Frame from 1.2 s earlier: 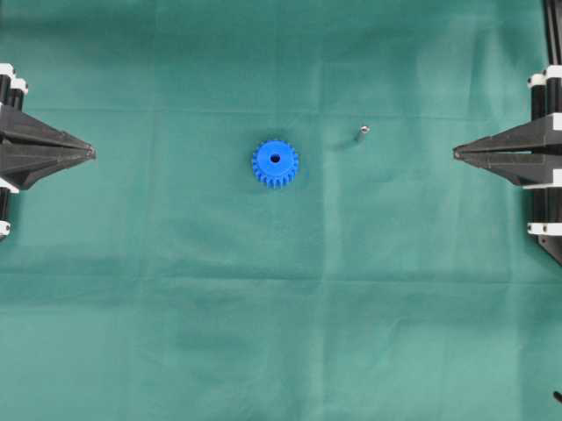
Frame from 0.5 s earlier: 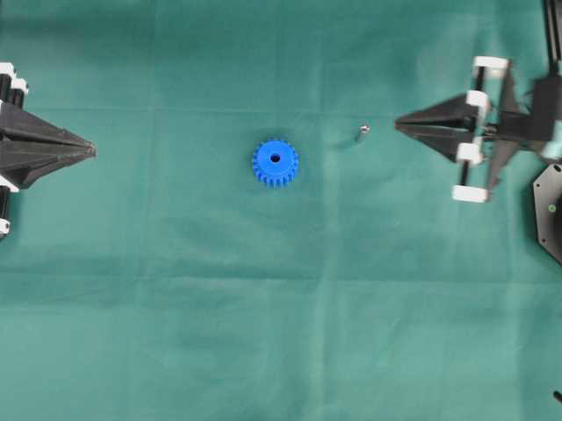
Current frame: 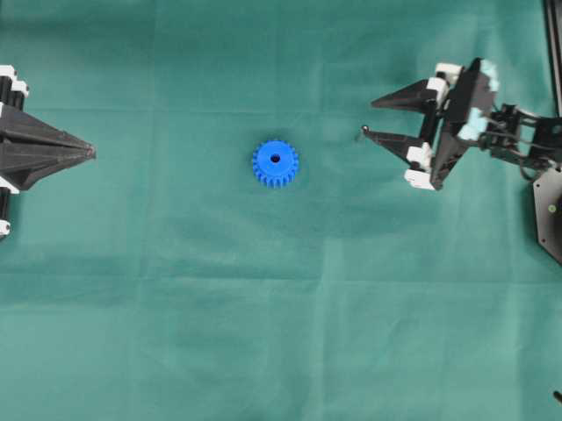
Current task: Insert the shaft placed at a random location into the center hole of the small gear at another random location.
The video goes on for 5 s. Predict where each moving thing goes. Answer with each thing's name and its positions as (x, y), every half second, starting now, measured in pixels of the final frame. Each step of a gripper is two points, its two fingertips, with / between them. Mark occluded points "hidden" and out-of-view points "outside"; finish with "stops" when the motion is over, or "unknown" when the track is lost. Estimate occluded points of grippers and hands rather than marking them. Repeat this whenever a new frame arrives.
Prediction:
small metal shaft: (363, 133) (363, 133) (362, 129) (362, 124) (360, 120) (342, 125) (314, 136) (286, 148) (272, 153) stops
robot's right gripper: (358, 121)/(373, 84) (350, 128)/(364, 93) (354, 118)/(359, 105) (354, 113)/(359, 100) (359, 104)/(364, 91) (312, 113)/(316, 99) (258, 127)/(261, 112) (260, 134)/(263, 120) (261, 138)/(264, 123) (260, 137)/(263, 123) (261, 145)/(264, 131)

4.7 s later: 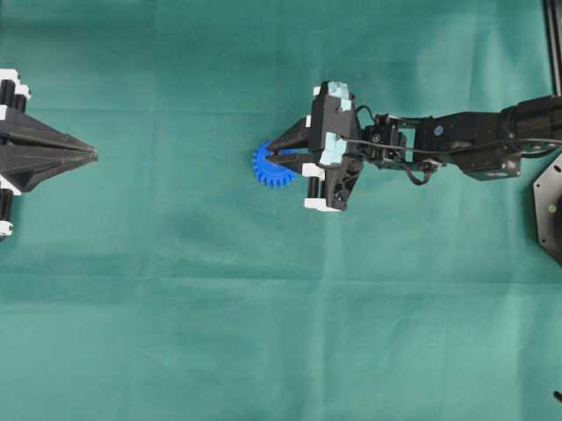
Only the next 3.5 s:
robot's right gripper: (261, 142)/(264, 127) (260, 145)/(262, 131) (262, 146)/(265, 132) (255, 156)/(265, 108) (257, 132)/(268, 77) (311, 141)/(321, 87) (355, 147)/(365, 92) (355, 147)/(365, 93)

